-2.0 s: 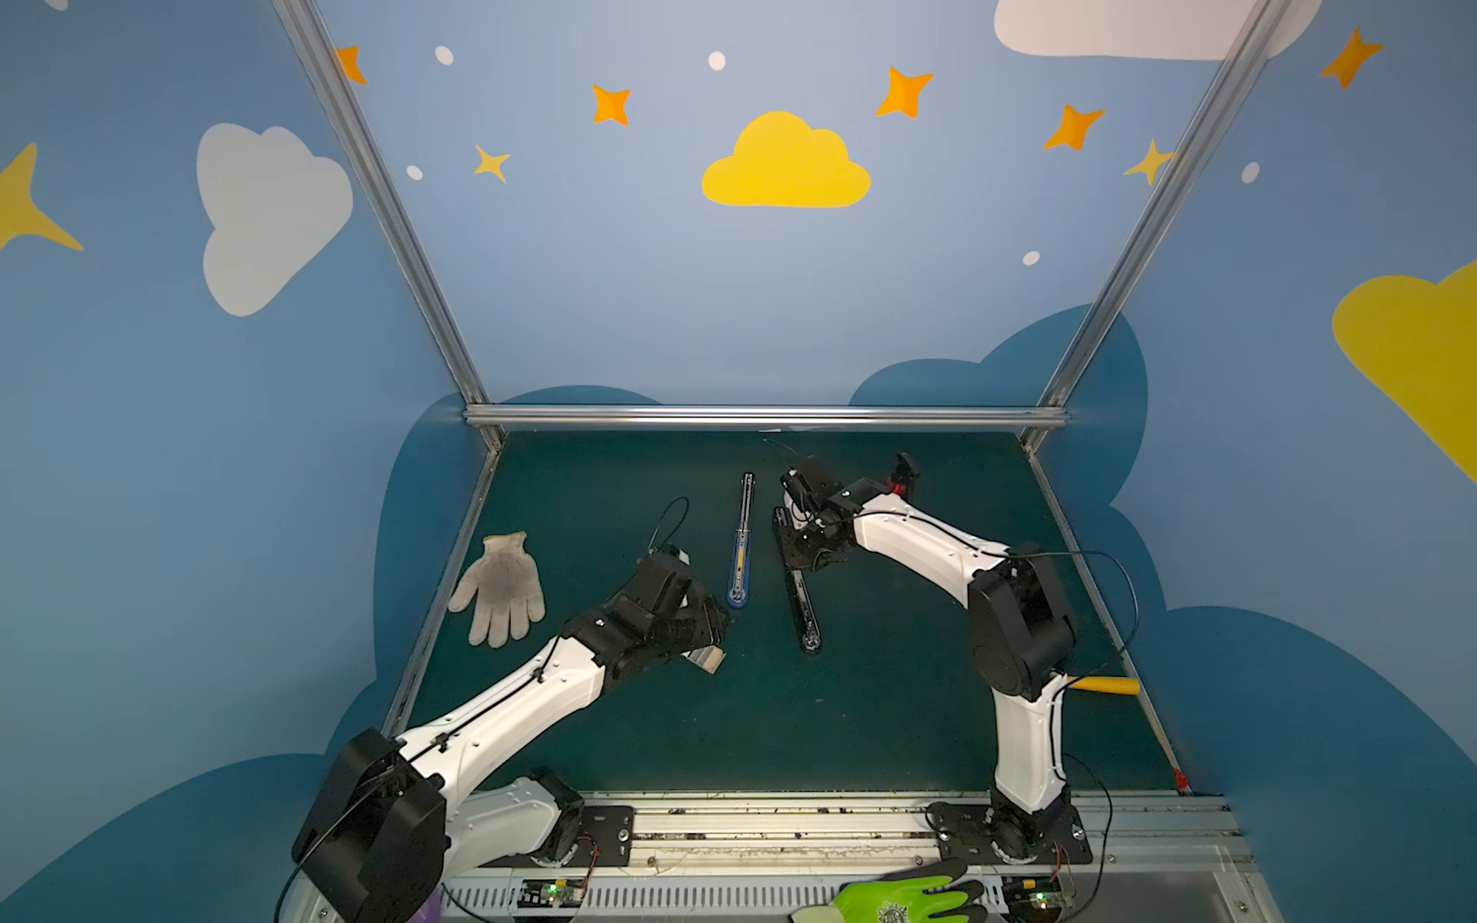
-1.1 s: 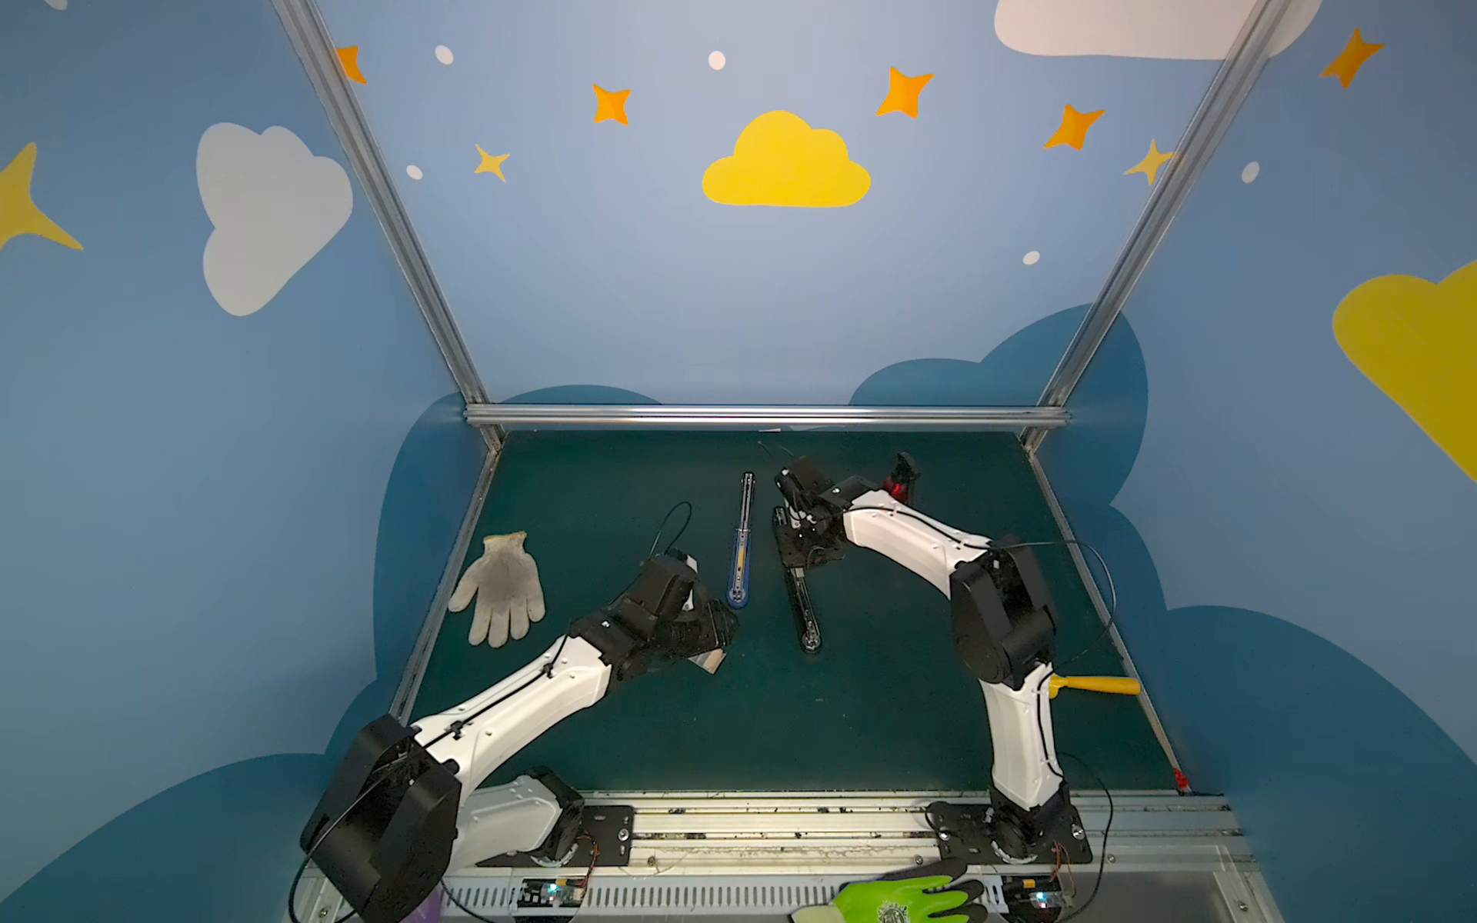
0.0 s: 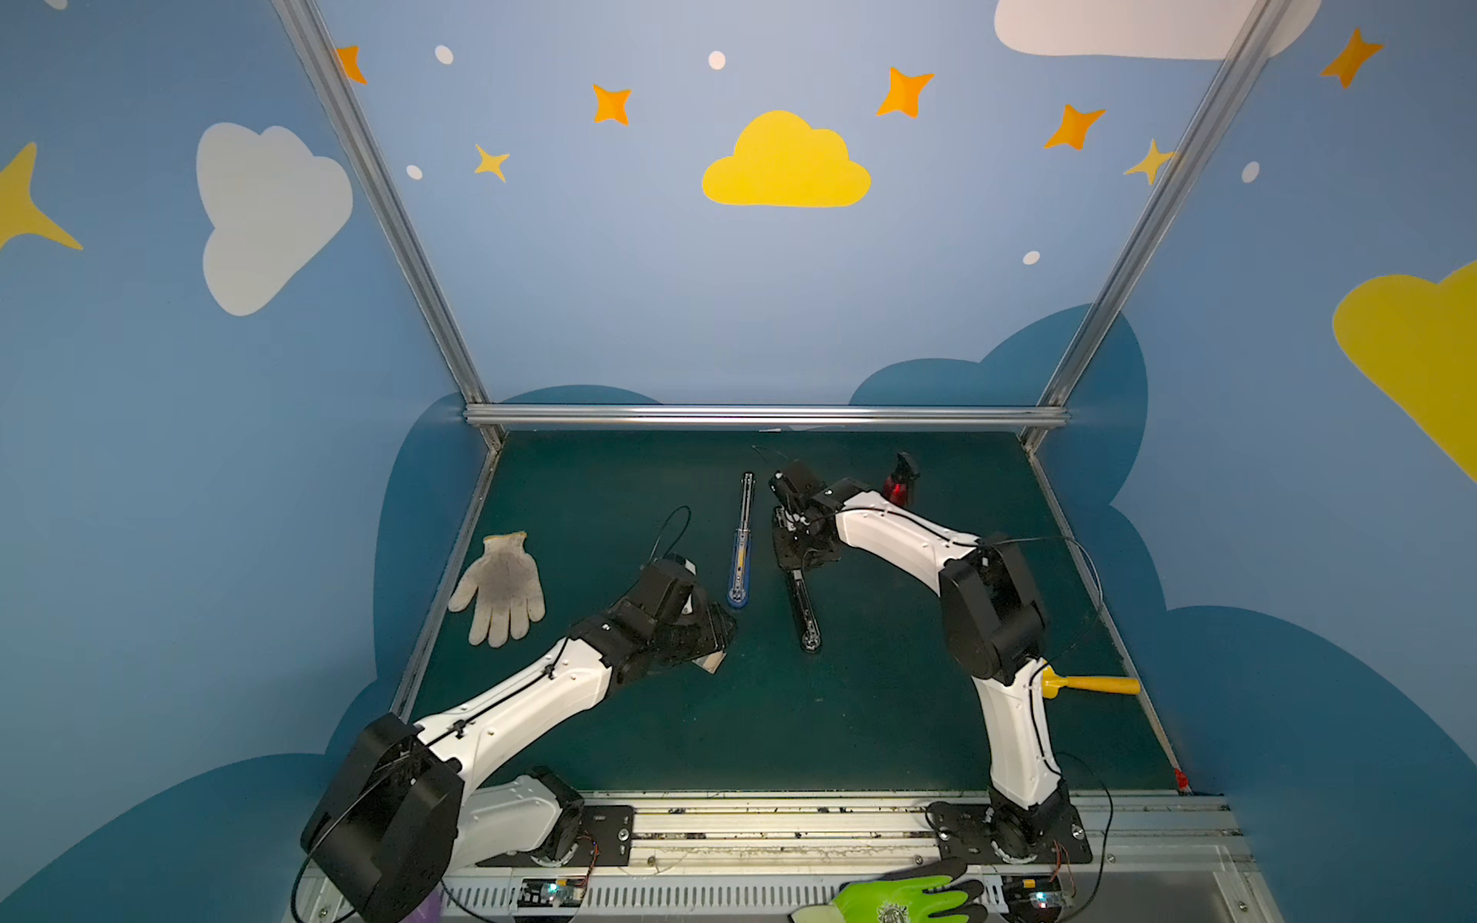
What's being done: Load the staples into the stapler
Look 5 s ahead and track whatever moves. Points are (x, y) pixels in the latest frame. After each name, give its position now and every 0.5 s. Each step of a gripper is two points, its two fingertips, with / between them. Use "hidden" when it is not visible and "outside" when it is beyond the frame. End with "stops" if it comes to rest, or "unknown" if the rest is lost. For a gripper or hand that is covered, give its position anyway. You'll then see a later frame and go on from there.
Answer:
right gripper: (789, 570)/(798, 570) (787, 575)/(798, 575) (791, 582)/(801, 582) (794, 589)/(803, 589) (796, 595)/(805, 595) (794, 572)/(803, 572) (792, 575)/(801, 575) (795, 587)/(804, 587) (800, 604)/(809, 604) (806, 628)/(815, 628) (806, 621)/(815, 621)

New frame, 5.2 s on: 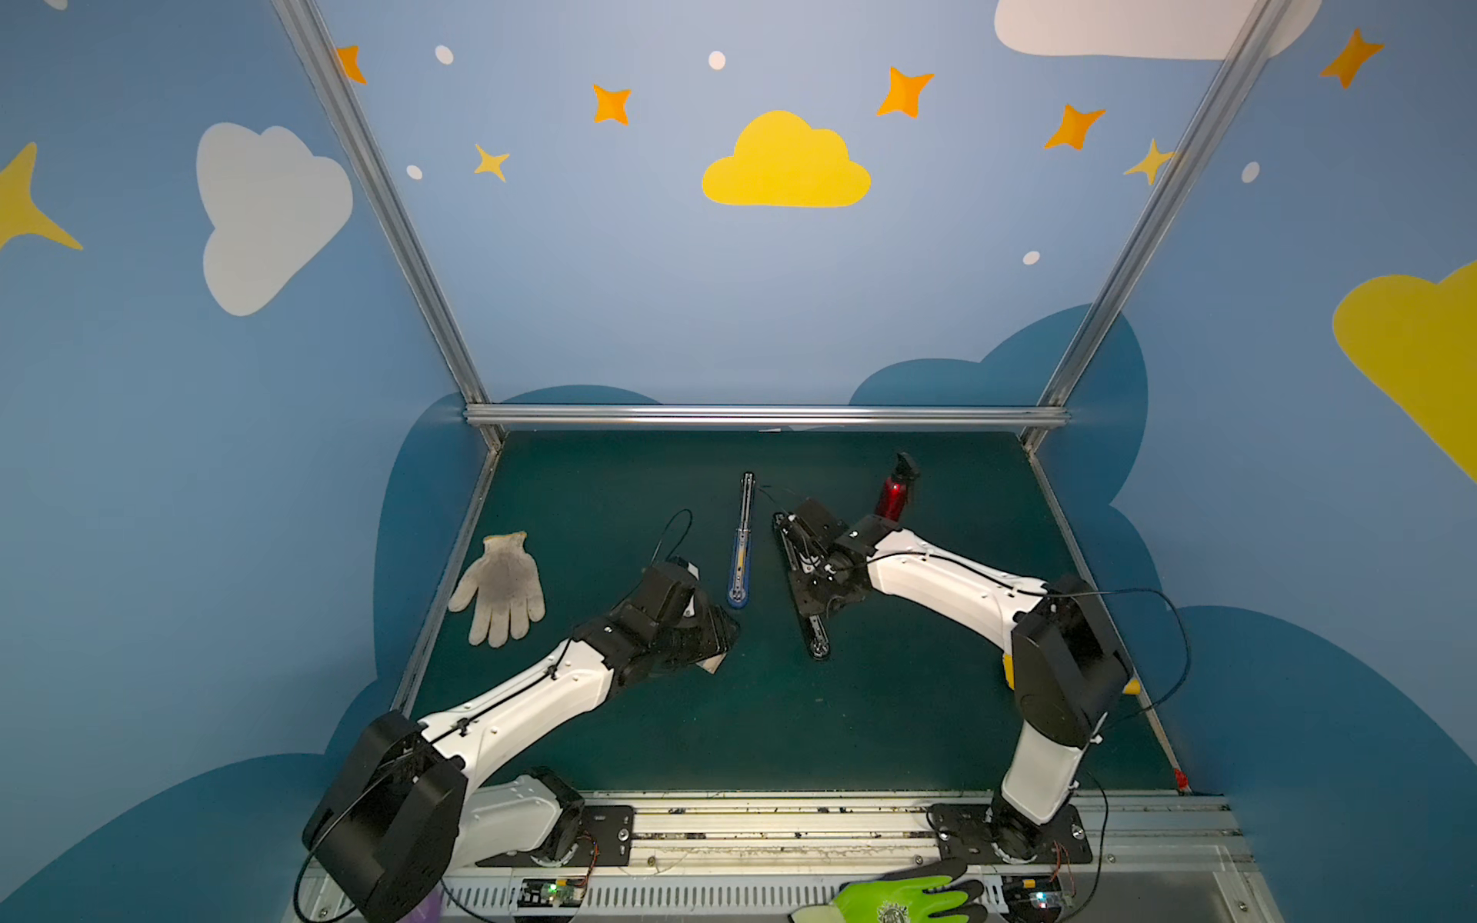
black stapler: (801, 586) (801, 586) (801, 586) (801, 586) (801, 586) (801, 586) (801, 586) (802, 587) (810, 593) (826, 639) (822, 637)
left gripper: (738, 635)/(736, 618) (738, 635)/(736, 618) (738, 635)/(736, 618) (738, 635)/(736, 618) (738, 635)/(736, 618) (762, 636)/(759, 617) (796, 628)/(785, 614) (819, 609)/(792, 609) (819, 609)/(798, 605) (831, 658)/(810, 644) (841, 638)/(821, 624)
right gripper: (805, 614)/(815, 614) (800, 601)/(810, 601) (799, 606)/(809, 606) (804, 617)/(813, 617) (808, 633)/(818, 633) (833, 628)/(841, 623) (870, 628)/(875, 617) (901, 656)/(901, 639) (907, 658)/(907, 639) (905, 639)/(907, 623) (906, 629)/(911, 613)

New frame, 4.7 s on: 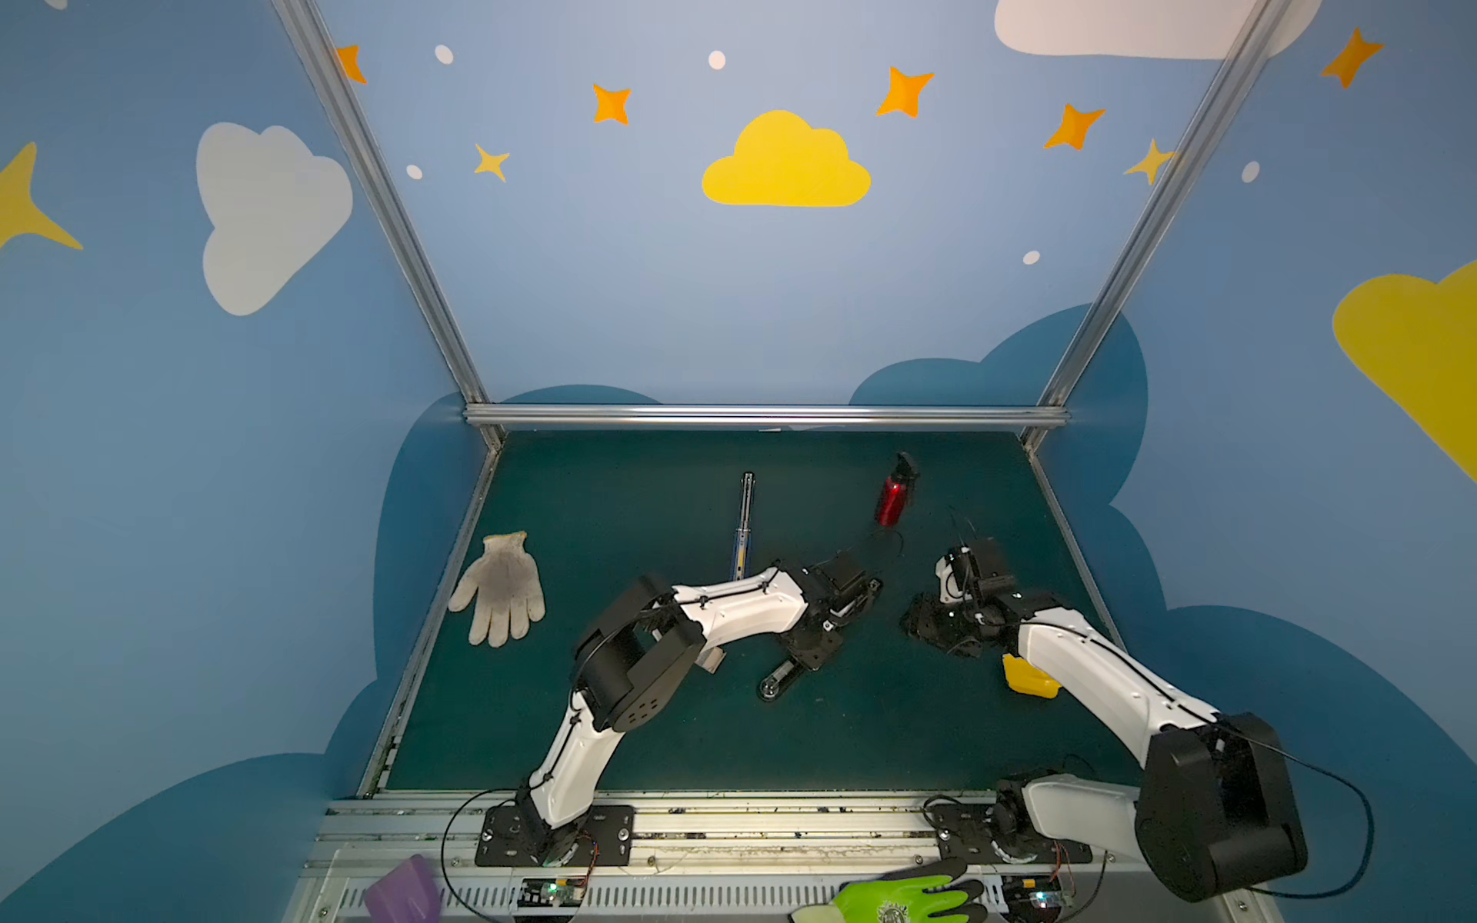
left gripper: (824, 658)/(803, 644) (852, 625)/(833, 611) (849, 625)/(831, 611) (845, 630)/(826, 615) (840, 634)/(822, 619) (835, 636)/(817, 620) (794, 663)/(781, 645) stops
right gripper: (905, 632)/(907, 616) (907, 628)/(914, 611) (902, 614)/(914, 598) (888, 608)/(900, 589) (874, 603)/(886, 580) (867, 597)/(877, 572) (886, 584)/(884, 567) (894, 579)/(887, 565) stops

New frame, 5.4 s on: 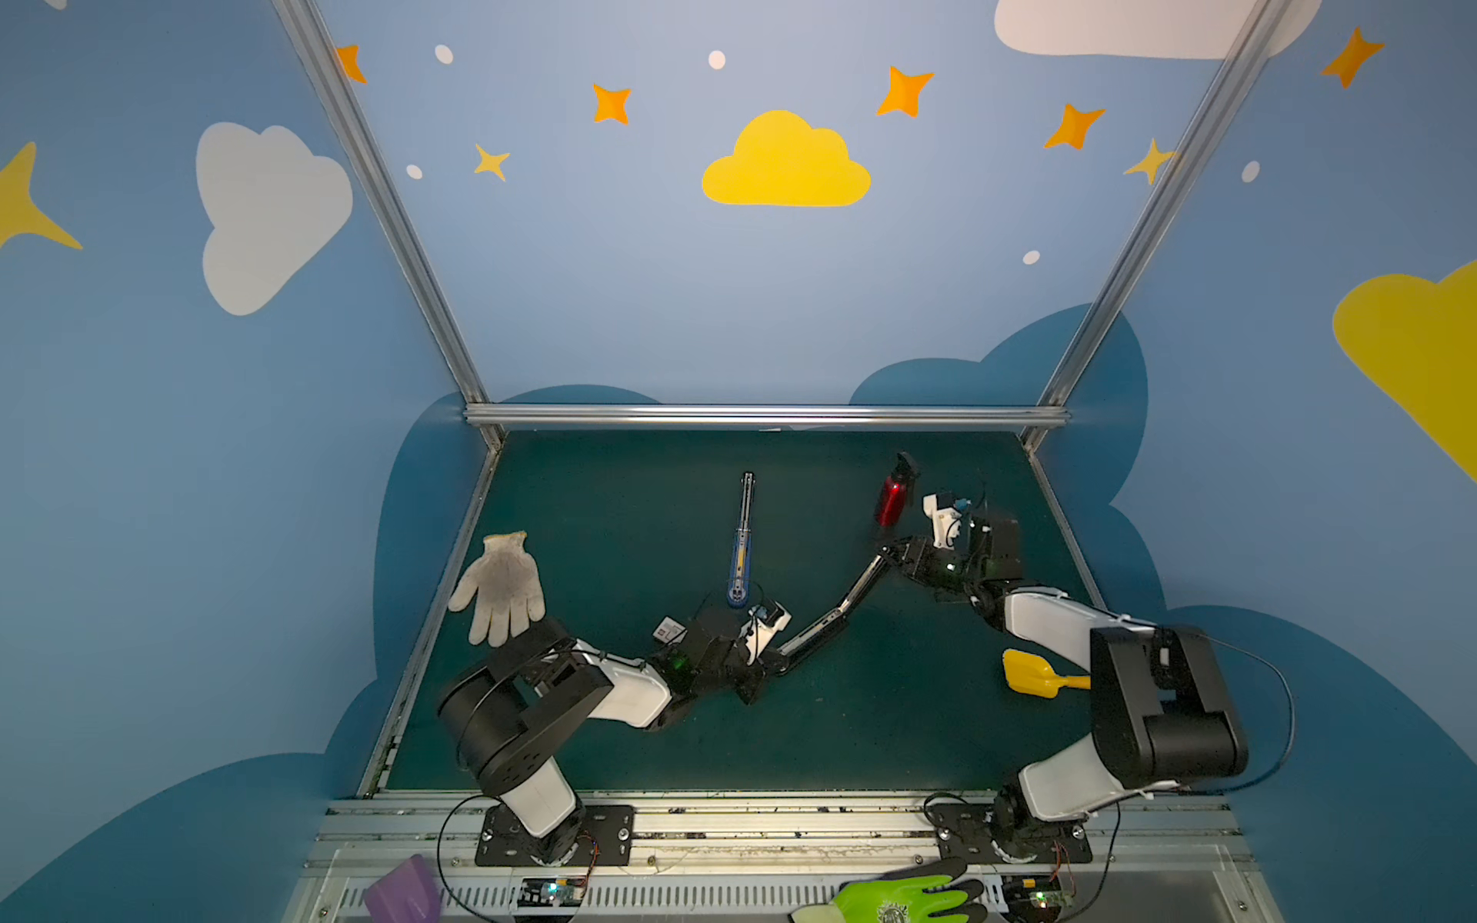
left gripper: (789, 667)/(780, 653) (788, 665)/(780, 650) (787, 663)/(780, 647) (791, 657)/(784, 641) (796, 649)/(790, 633) (798, 644)/(794, 628) (799, 644)/(795, 628) (804, 642)/(797, 627) (814, 645)/(803, 631) (822, 661)/(804, 647) (794, 676)/(779, 664)
right gripper: (889, 561)/(884, 547) (870, 568)/(865, 553) (851, 575)/(846, 559) (843, 583)/(838, 567) (838, 591)/(834, 575) (833, 597)/(828, 581) (824, 603)/(820, 587) (823, 612)/(822, 596) (849, 630)/(850, 610) (869, 636)/(870, 611) (862, 621)/(851, 603)

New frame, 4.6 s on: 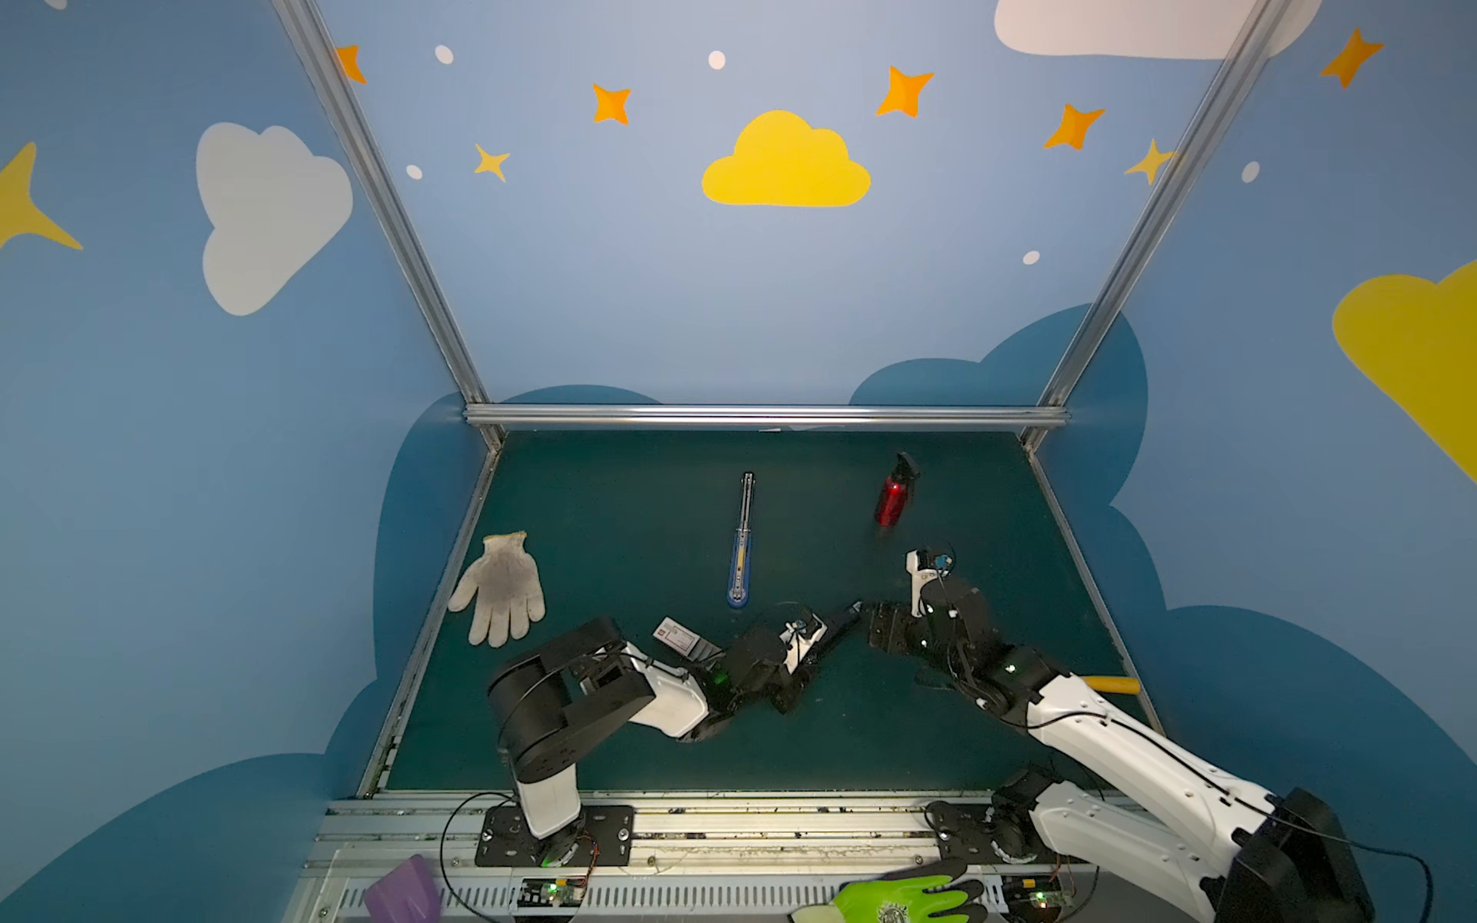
black stapler: (831, 635) (831, 635) (827, 633) (829, 632) (832, 631) (830, 609) (828, 570) (826, 535) stops
left gripper: (822, 665)/(801, 651) (787, 678)/(773, 667) (749, 677)/(735, 665) (728, 670)/(714, 660) (725, 665)/(711, 656) (726, 663)/(712, 654) (722, 661)/(707, 652) (719, 659)/(703, 649) (721, 654)/(707, 642) (714, 643)/(699, 639) (715, 657)/(700, 651)
right gripper: (868, 632)/(868, 607) (861, 618)/(847, 602) (842, 639)/(819, 625) (841, 642)/(814, 632) (846, 636)/(818, 632) (844, 612)/(818, 611) (841, 573)/(816, 573) (845, 541)/(820, 540) (858, 563)/(836, 557) (825, 635)/(819, 625) (808, 653)/(805, 644)

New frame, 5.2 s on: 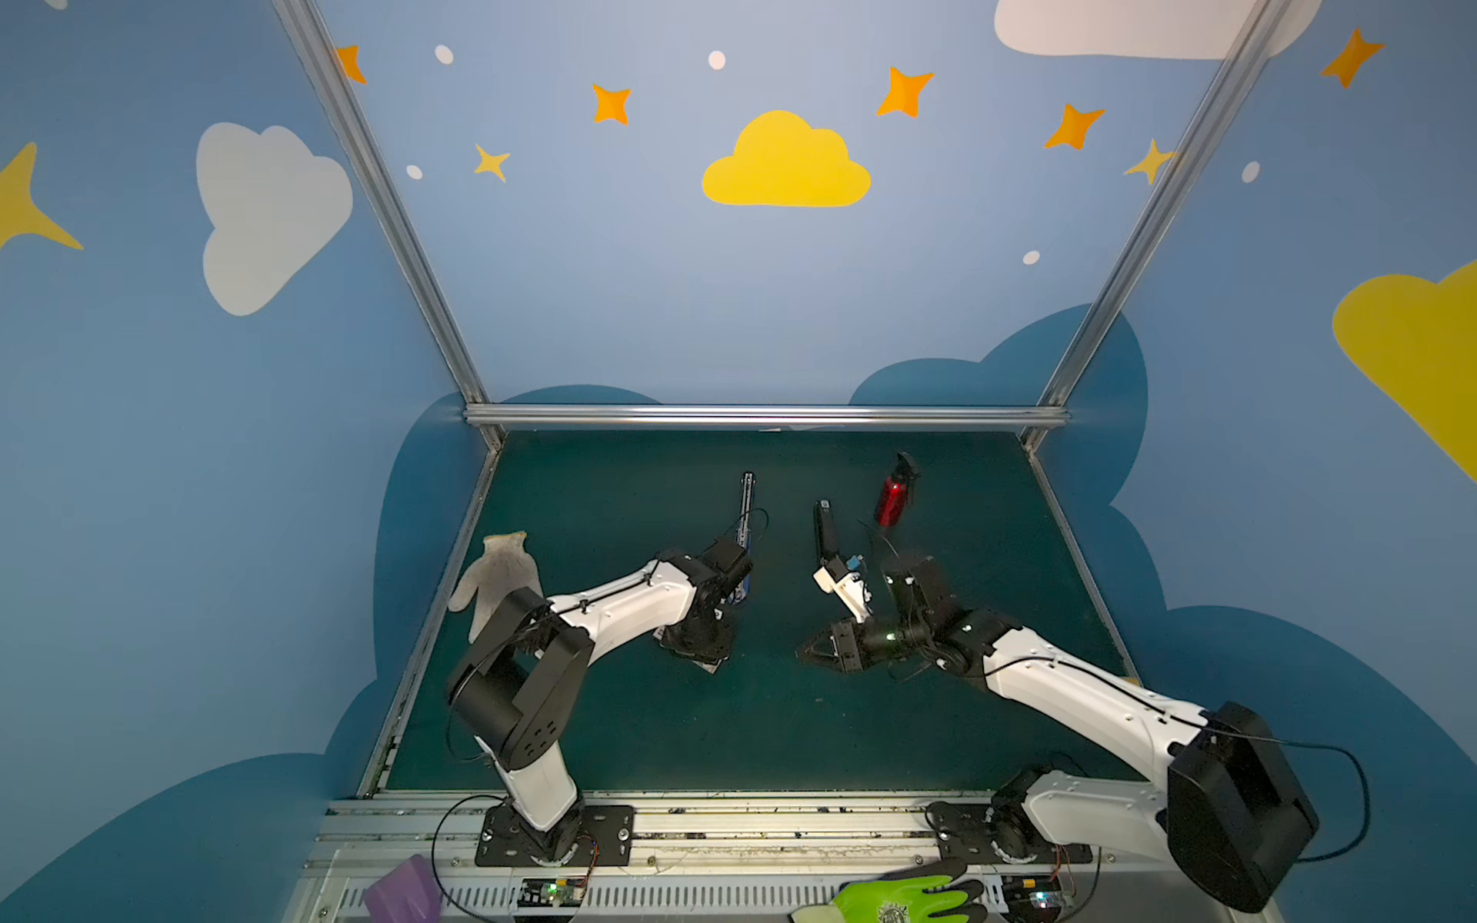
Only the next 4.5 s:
silver staple strip: hidden hidden hidden hidden hidden (778, 577) (795, 567) stops
left gripper: (715, 660)/(702, 653) (715, 660)/(704, 655) (713, 660)/(704, 655) (718, 653)/(709, 651) (741, 621)/(734, 614) (779, 598)/(775, 587) (802, 586)/(798, 575) (811, 586)/(808, 575) stops
right gripper: (801, 658)/(798, 648) (798, 653)/(796, 644) (801, 653)/(798, 644) (801, 651)/(798, 641) (822, 621)/(819, 611) (840, 568)/(838, 558) (826, 551)/(823, 541) (811, 559)/(807, 547) (805, 568)/(803, 556) (805, 570)/(803, 558)

